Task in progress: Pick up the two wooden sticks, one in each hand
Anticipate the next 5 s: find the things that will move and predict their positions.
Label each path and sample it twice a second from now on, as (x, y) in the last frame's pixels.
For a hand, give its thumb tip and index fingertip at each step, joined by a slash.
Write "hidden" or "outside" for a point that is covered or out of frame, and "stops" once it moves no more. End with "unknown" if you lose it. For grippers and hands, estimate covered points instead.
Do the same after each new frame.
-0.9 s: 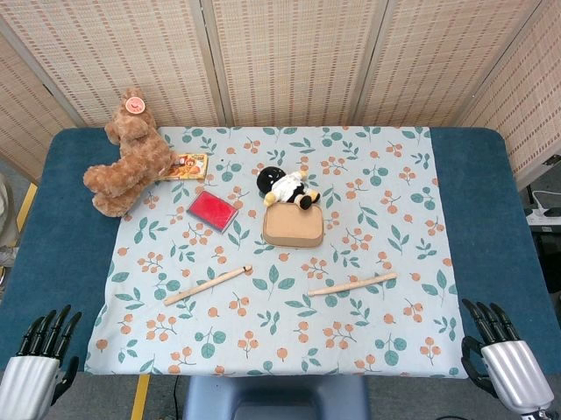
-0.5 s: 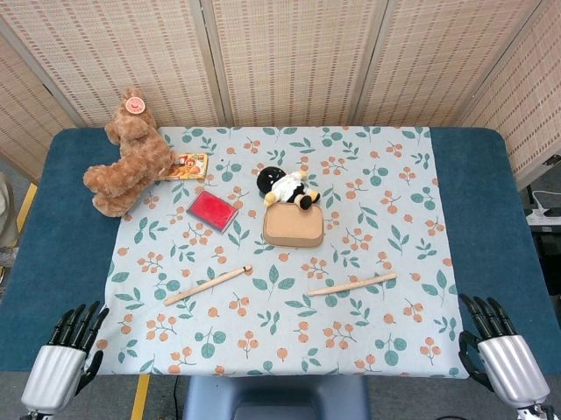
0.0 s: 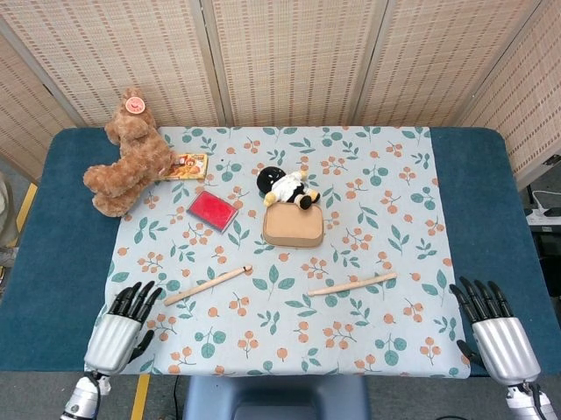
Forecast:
wooden stick with notched tip: (208, 285) (208, 285) (208, 285) (207, 287) (205, 285) (196, 288) (189, 286) (188, 285) (185, 284) (181, 281) (198, 279)
plain wooden stick: (352, 285) (352, 285) (352, 285) (352, 285) (352, 285) (352, 285) (352, 285) (353, 286) (355, 290) (351, 291) (330, 286)
left robot hand: (152, 332)/(161, 289) (194, 317)/(206, 281) (195, 304)/(201, 280) (192, 300)/(195, 281) (189, 297)/(193, 281) (177, 301)/(180, 285) (170, 298)/(174, 283) (169, 297)/(172, 283) (167, 297)/(169, 282) (164, 295)/(166, 280) (181, 293)/(184, 279)
right robot hand: (458, 341)/(451, 285) (451, 328)/(439, 273) (453, 325)/(440, 271) (455, 326)/(443, 272) (441, 322)/(426, 269) (392, 304)/(379, 274) (369, 291)/(364, 271) (367, 289)/(362, 269) (367, 292)/(363, 271) (366, 294)/(360, 273) (348, 290)/(342, 270)

